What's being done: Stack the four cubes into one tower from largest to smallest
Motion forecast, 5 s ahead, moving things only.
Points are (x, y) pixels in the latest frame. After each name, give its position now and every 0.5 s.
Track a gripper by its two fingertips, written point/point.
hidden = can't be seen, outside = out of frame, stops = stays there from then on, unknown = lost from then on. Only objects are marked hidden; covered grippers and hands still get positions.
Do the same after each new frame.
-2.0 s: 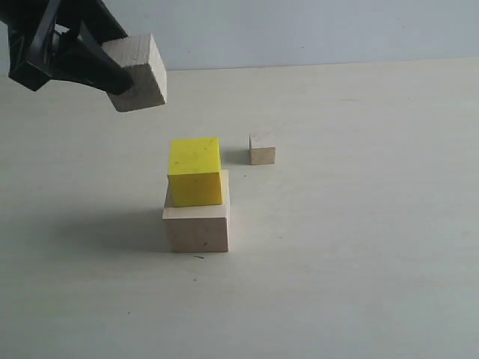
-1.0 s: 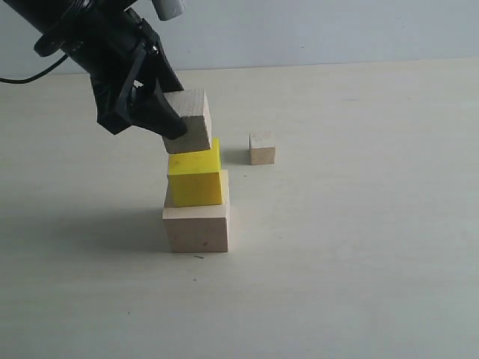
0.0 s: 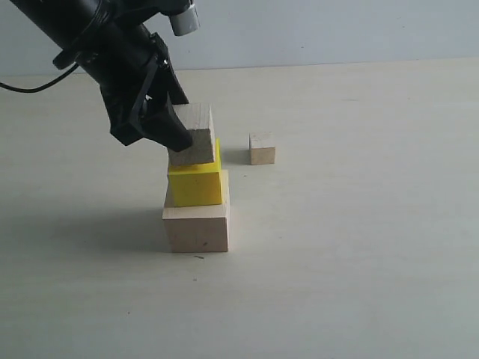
robot's left gripper: (187, 115)/(188, 151) (186, 118)/(187, 153) (185, 120)/(186, 155) (188, 119)/(189, 156) (186, 98)/(187, 137) (154, 40)/(157, 67) outside outside outside outside outside
robot's right gripper: outside outside outside outside outside outside outside (445, 69)/(462, 69) (326, 92)/(363, 106) (284, 50)/(327, 53) (271, 91)/(312, 95)

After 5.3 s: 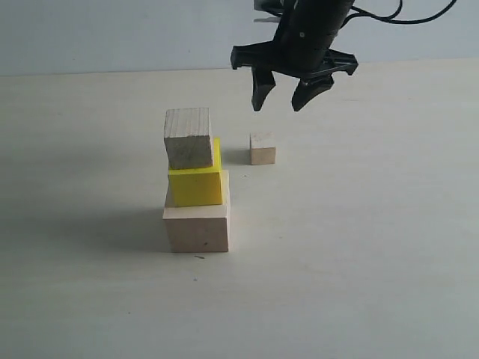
small wooden cube: (262, 148) (262, 148) (262, 148) (262, 148) (262, 148) (262, 148) (262, 148) (264, 148) (263, 140) (262, 106) (271, 48)
robot's right gripper: (254, 108)/(293, 109) (249, 116)/(287, 116) (249, 127)/(285, 128) (248, 142)/(284, 143) (244, 138)/(279, 140) (243, 144)/(277, 145) (244, 154)/(279, 155) (247, 144)/(276, 145) (248, 144)/(275, 143) (245, 103)/(271, 101) (250, 45)/(278, 45)

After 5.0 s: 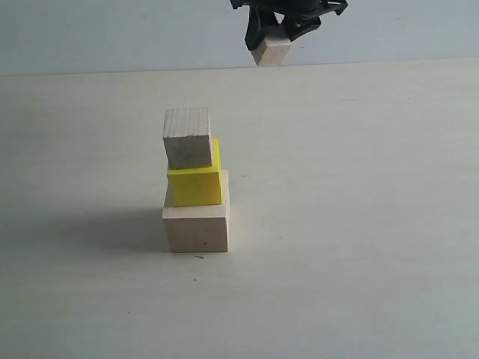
small wooden cube: (271, 48) (301, 30) (331, 12) (318, 11) (276, 21) (241, 33) (218, 48) (197, 61) (186, 67) (180, 75) (180, 83)
robot's right gripper: (250, 45)/(278, 45) (329, 43)/(364, 26) outside (298, 32)/(332, 15) (225, 43)/(243, 20) (225, 58)/(234, 37) (192, 65)/(199, 41) (176, 75)/(181, 46) (161, 94)/(166, 66) (160, 86)/(163, 56) (159, 91)/(163, 64)

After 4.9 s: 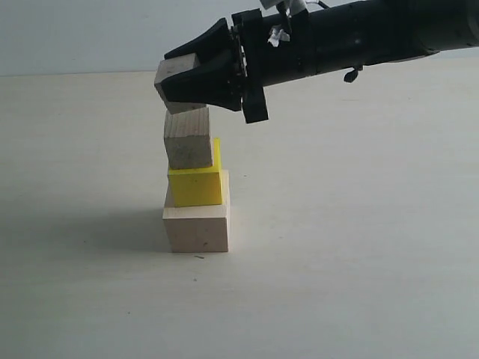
small wooden cube: (180, 83) (180, 85) (176, 89) (177, 96) (179, 103) (176, 98) (176, 102) (177, 103) (181, 106) stops
robot's right gripper: (159, 91)/(163, 64) (159, 93)/(163, 66) (153, 97)/(157, 69) (155, 107)/(159, 80) (158, 115)/(160, 88) (153, 103)/(158, 77) (154, 110)/(159, 85) (154, 110)/(159, 85) (153, 116)/(160, 80) (158, 131)/(163, 94) (163, 125)/(169, 90)

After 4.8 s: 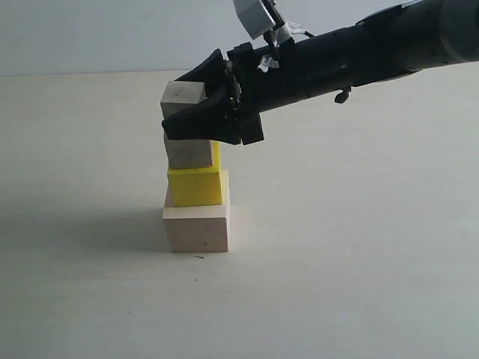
robot's right gripper: (160, 129)/(166, 94) (168, 130)/(174, 94) (173, 122)/(182, 85) (177, 123)/(187, 88) (177, 123)/(189, 88) (183, 120)/(193, 83) (184, 121)/(196, 85) (187, 123)/(199, 88) (188, 124)/(200, 89) (186, 124)/(197, 89) (181, 49)/(197, 10)

